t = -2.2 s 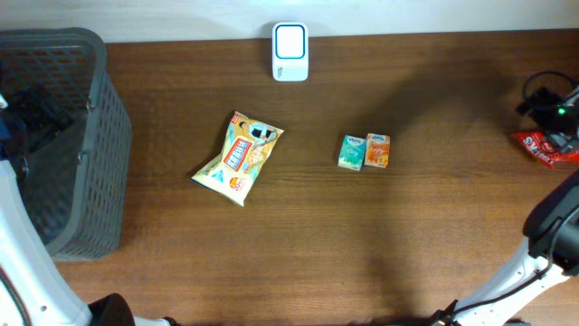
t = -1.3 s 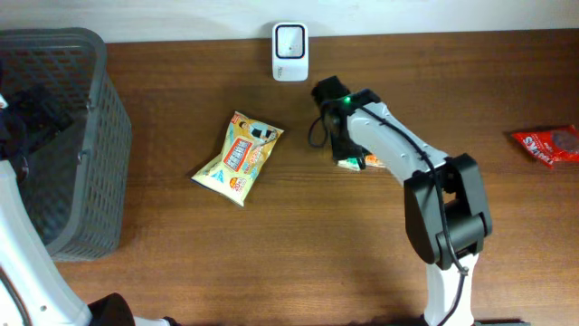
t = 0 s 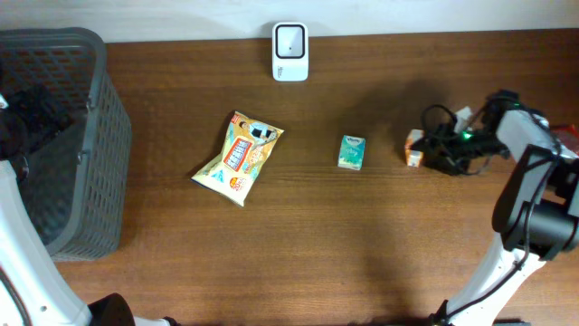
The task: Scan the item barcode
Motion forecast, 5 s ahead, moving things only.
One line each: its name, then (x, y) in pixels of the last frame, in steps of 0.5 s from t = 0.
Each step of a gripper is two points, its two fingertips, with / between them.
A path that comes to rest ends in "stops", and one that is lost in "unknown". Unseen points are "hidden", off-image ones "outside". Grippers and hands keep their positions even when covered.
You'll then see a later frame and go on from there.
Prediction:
orange tissue pack: (415, 149) (433, 154) (400, 152) (364, 131) hidden hidden (479, 60) (526, 127) (537, 140) stops
red snack packet: (550, 146) (550, 146) (550, 146) (550, 146) (550, 146) (550, 146) (550, 146) (559, 150) stops
robot's right gripper: (411, 147)/(423, 162) (437, 144)/(466, 157) (434, 157)/(434, 157) (353, 158)/(353, 158) (311, 41)/(311, 41) (297, 40)/(298, 40) (428, 35)/(428, 35) (537, 136)/(556, 149) (535, 76)/(566, 108) (356, 133)/(371, 133) (333, 145)/(345, 145)

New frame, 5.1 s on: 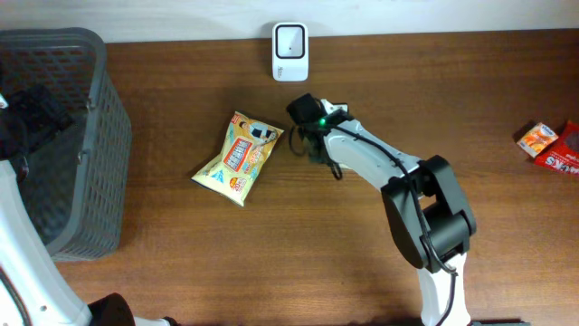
teal tissue pack: (352, 152) (352, 152) (300, 151) (326, 159) (326, 159) (316, 166) (305, 175) (293, 183) hidden hidden hidden
robot's right gripper: (334, 150)/(346, 151) (349, 150)/(350, 150) (297, 143)/(297, 143) (372, 159)/(379, 164) (333, 163)/(338, 164) (305, 137)/(305, 137) (291, 164)/(311, 164) (290, 181)/(308, 175) (320, 145)/(321, 145) (305, 18)/(305, 18) (310, 23)/(310, 23)

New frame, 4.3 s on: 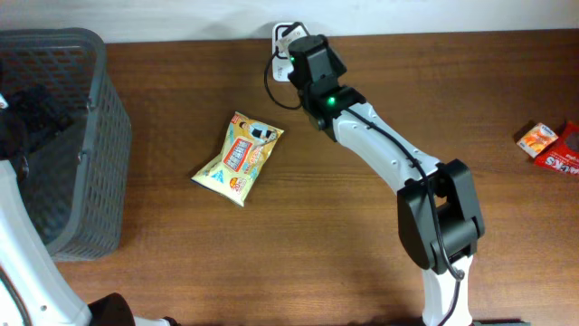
yellow wipes bag: (239, 158) (239, 158) (239, 158) (239, 158) (239, 158) (239, 158) (237, 160) (299, 147) (418, 122) (337, 158) (304, 173)
robot's right gripper: (315, 49)/(315, 49) (294, 44)/(294, 43) (428, 28)/(428, 28) (559, 125)/(574, 140) (494, 73)/(526, 100) (286, 127)/(318, 131) (252, 134)/(280, 135) (301, 122)/(301, 122) (438, 84)/(438, 84) (346, 113)/(350, 112) (305, 146)/(330, 133)

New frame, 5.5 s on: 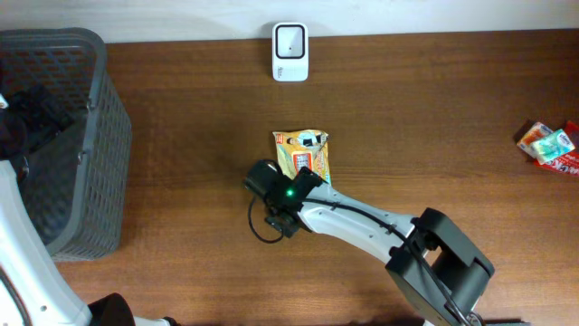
yellow wipes bag: (303, 169) (313, 150) (332, 144) (344, 141) (346, 145) (356, 149) (347, 146) (271, 153) (330, 168) (338, 171) (338, 171)
robot's left gripper: outside/(52, 114) outside/(52, 114) outside/(52, 114) outside/(52, 114) outside/(52, 114) outside/(52, 114) outside/(52, 114) outside/(52, 114) outside/(52, 114) outside/(52, 114) (134, 116)/(178, 91)
robot's right gripper: (286, 217)/(311, 184) (310, 174)/(310, 174) (306, 122)/(306, 122) (371, 114)/(386, 117) (363, 145)/(378, 147) (298, 148)/(334, 133) (337, 142)/(337, 141) (251, 115)/(251, 115) (390, 136)/(398, 140) (469, 103)/(510, 123) (470, 102)/(511, 123)

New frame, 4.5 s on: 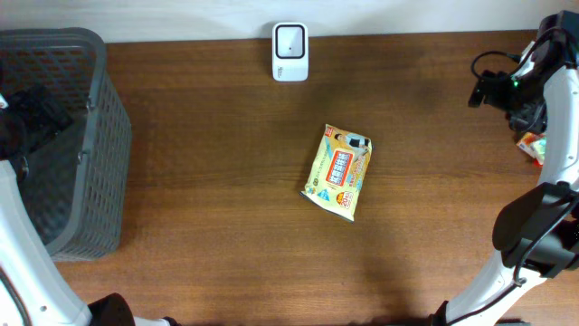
yellow wipes bag: (338, 171) (338, 171) (339, 171) (328, 162) (303, 141) (296, 132) (292, 128) (296, 144) (297, 148) (296, 148) (309, 109)
robot's left gripper: outside/(52, 114) (134, 116)/(178, 91) (281, 182)/(325, 174) (306, 192)/(332, 187) (247, 113)/(266, 117) (175, 99)/(220, 99) (159, 118)/(202, 108) stops
robot's right gripper: (469, 103)/(510, 123) (470, 102)/(511, 123) (470, 102)/(511, 122) (470, 102)/(511, 122) (470, 102)/(511, 122) (474, 79)/(514, 100) (312, 115)/(328, 85) (300, 165)/(302, 139) (321, 153)/(321, 116) (312, 162)/(308, 132) (292, 119)/(292, 119)

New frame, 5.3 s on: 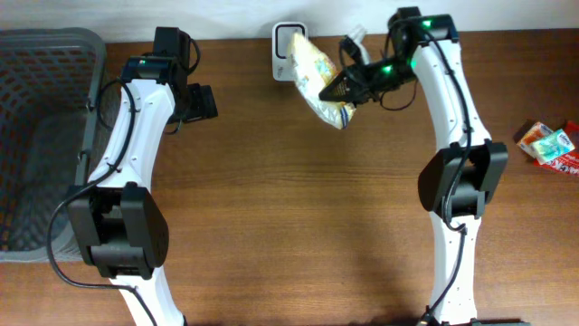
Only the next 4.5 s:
teal tissue pack: (552, 146) (552, 146) (552, 146) (552, 146) (548, 151) (542, 160) (536, 164) (529, 168) stops
yellow wipes bag: (319, 80) (310, 55) (318, 44) (326, 50) (416, 103) (554, 193) (554, 201) (554, 208) stops
robot's right gripper: (321, 96)/(321, 96) (311, 71)/(311, 72) (314, 58)/(315, 58) (322, 71)/(322, 71) (527, 94)/(527, 94) (556, 156)/outside outside (430, 215)/(479, 232) (391, 214)/(435, 210) (395, 203)/(440, 194)

